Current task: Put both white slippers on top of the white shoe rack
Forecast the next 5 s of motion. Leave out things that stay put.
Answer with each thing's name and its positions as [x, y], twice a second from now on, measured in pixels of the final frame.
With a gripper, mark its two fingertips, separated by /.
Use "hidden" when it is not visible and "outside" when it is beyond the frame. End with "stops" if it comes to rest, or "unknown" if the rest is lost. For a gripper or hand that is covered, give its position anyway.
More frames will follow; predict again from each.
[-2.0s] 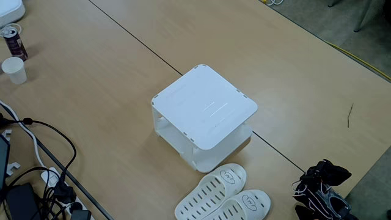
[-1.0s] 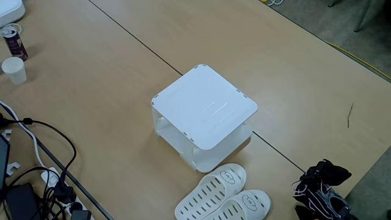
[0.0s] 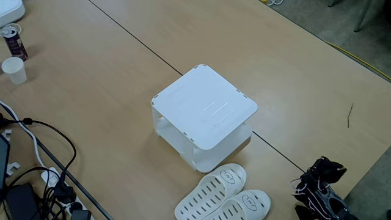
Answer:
gripper: [344, 165]/[343, 164] [330, 128]/[330, 128] [316, 85]/[316, 85] [296, 107]/[296, 107] [261, 132]/[261, 132] [245, 160]/[245, 160] [243, 184]/[243, 184] [242, 199]/[242, 200] [238, 202]/[238, 202] [240, 203]/[242, 205] [251, 209]/[254, 211]

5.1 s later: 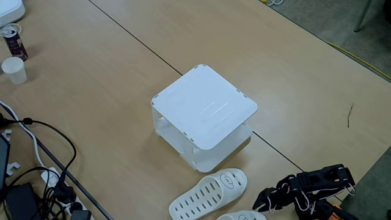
gripper: [252, 209]/[255, 211] [251, 215]/[255, 216] [245, 214]/[249, 216] [242, 211]/[245, 214] [240, 216]/[242, 219] [241, 217]/outside [241, 212]/[245, 217] [249, 214]/[256, 217] [247, 215]/[254, 218] [245, 217]/outside [236, 217]/outside

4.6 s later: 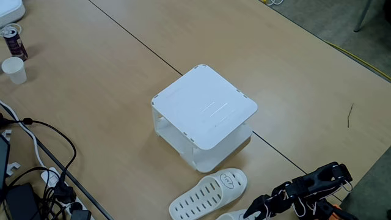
white slipper: [229, 219] [230, 219] [231, 219] hidden [230, 219] [221, 219] [212, 204] [207, 178] [202, 140] [196, 118] [191, 111]
gripper: [243, 218]/outside [235, 217]/outside outside outside outside outside [231, 210]/[232, 211] [231, 170]/[231, 171] [229, 127]/[229, 128] [217, 112]/[217, 113] [208, 110]/[208, 111]

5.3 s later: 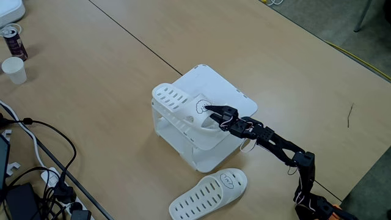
white slipper: [209, 195] [209, 195] [209, 195] [209, 195] [209, 195] [209, 195] [209, 195] [208, 197] [206, 201] [205, 205] [202, 205]
gripper: [207, 108]/[207, 108] [206, 107]/[206, 113] [211, 113]/[211, 121] [241, 117]/[241, 126] [255, 139]/[255, 147] [236, 154]/[237, 158] [227, 168]/[229, 172] [234, 164]/[235, 168] [228, 184]/[231, 188] [225, 198]/[227, 202] [221, 197]/[224, 203]

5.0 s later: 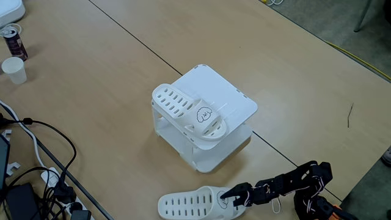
white slipper: [202, 205] [199, 202] [202, 172] [206, 143] [218, 95] [222, 86] [220, 86] [215, 92] stops
gripper: [221, 197]/[224, 203] [219, 194]/[220, 195] [224, 177]/[224, 178] [234, 156]/[234, 157] [251, 94]/[251, 95] [245, 85]/[244, 86] [240, 87]/[240, 88] [234, 92]/[234, 93] [234, 95]/[233, 99] [242, 95]/[240, 103] [274, 102]/[274, 102]

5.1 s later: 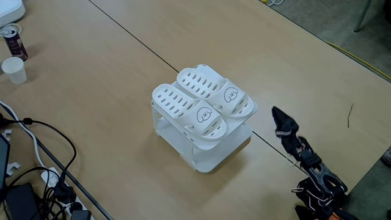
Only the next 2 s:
gripper: [274, 108]/[274, 108] [297, 127]/[296, 127] [344, 163]/[343, 163] [349, 170]/[349, 170] [349, 170]/[349, 170]

